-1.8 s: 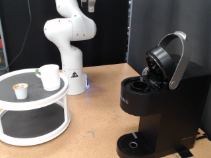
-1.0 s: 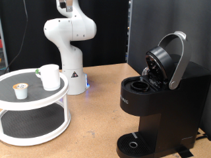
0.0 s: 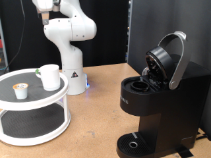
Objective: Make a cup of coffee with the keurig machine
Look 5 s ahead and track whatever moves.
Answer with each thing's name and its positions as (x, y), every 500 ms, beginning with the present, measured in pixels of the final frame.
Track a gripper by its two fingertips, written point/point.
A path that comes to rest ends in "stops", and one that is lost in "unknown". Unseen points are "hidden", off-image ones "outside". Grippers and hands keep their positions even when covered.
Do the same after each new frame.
white two-finger robot gripper: (46, 24)/(40, 18) (26, 30)/(25, 24) (17, 41)/(18, 34) (18, 50)/(19, 42) (20, 61)/(20, 52) (17, 74)/(19, 64) (18, 83)/(19, 72) (19, 89)/(20, 79) (19, 92)/(20, 82) (19, 91)/(20, 86) (21, 88)/(22, 83)

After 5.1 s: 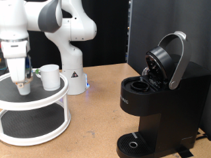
white coffee pod with orange rim: (23, 87) (25, 68) (43, 67) (62, 64) (85, 57) (103, 53) (109, 53) (121, 55) (127, 60) (130, 64) (134, 68)
white two-finger robot gripper: (21, 87)/(23, 82) (23, 67)/(25, 63) (39, 65)/(42, 61) (57, 62)/(62, 57) (79, 56)/(83, 51) (97, 52)/(99, 47) (105, 51)/(105, 47) (118, 55)/(116, 50) (125, 59)/(122, 54) (129, 64)/(125, 59) (134, 68)/(128, 64)

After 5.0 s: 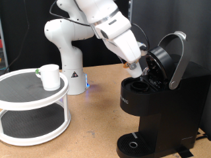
white coffee pod with orange rim: (134, 68) (136, 73) (137, 77) (137, 79) (138, 82) (139, 84) (140, 85) stops
white two-finger robot gripper: (134, 68)/(128, 64) (137, 72)/(130, 67) (139, 77)/(130, 71) (139, 80)/(130, 73) (141, 82)/(131, 75) (144, 86)/(133, 78) (146, 87)/(134, 79) (152, 84)/(134, 74) (148, 70)/(132, 62) (144, 56)/(129, 50) (143, 44)/(128, 39)

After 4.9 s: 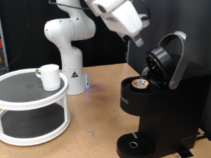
black Keurig lid with silver handle: (167, 61) (167, 61) (167, 61) (167, 61) (167, 61) (167, 61) (167, 61) (167, 61) (166, 61) (163, 61) (158, 63)
white two-finger robot gripper: (141, 45)/(127, 40) (150, 39)/(135, 35) (160, 33)/(143, 30) (177, 30)/(159, 27) (182, 30)/(170, 28) (188, 29)/(182, 29) (190, 33)/(187, 33) (188, 35)/(185, 35) (179, 31)/(176, 31) (173, 32)/(170, 32) (161, 36)/(158, 35)

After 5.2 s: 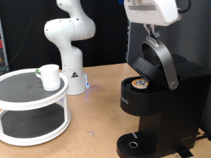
black Keurig lid with silver handle: (157, 64) (153, 70) (150, 75) (149, 79) stops
white two-finger robot gripper: (157, 37)/(154, 37) (143, 47)/(140, 47) (133, 60)/(130, 59) (126, 72)/(123, 71) (124, 77)/(121, 76) (131, 71)/(128, 70) (136, 51)/(134, 50) (135, 50)/(133, 49) (123, 46)/(122, 44) (107, 40)/(107, 38) (94, 36)/(95, 34)

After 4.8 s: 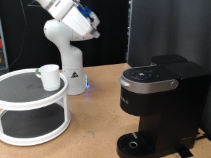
white two-finger robot gripper: (98, 37)/(98, 35) (89, 35)/(90, 33) (77, 31)/(78, 28) (66, 28)/(67, 25) (53, 24)/(54, 21) (47, 25)/(48, 22) (41, 27)/(42, 24) (37, 29)/(39, 26) (35, 37)/(38, 35) (37, 42)/(40, 39) (40, 43)/(42, 40)

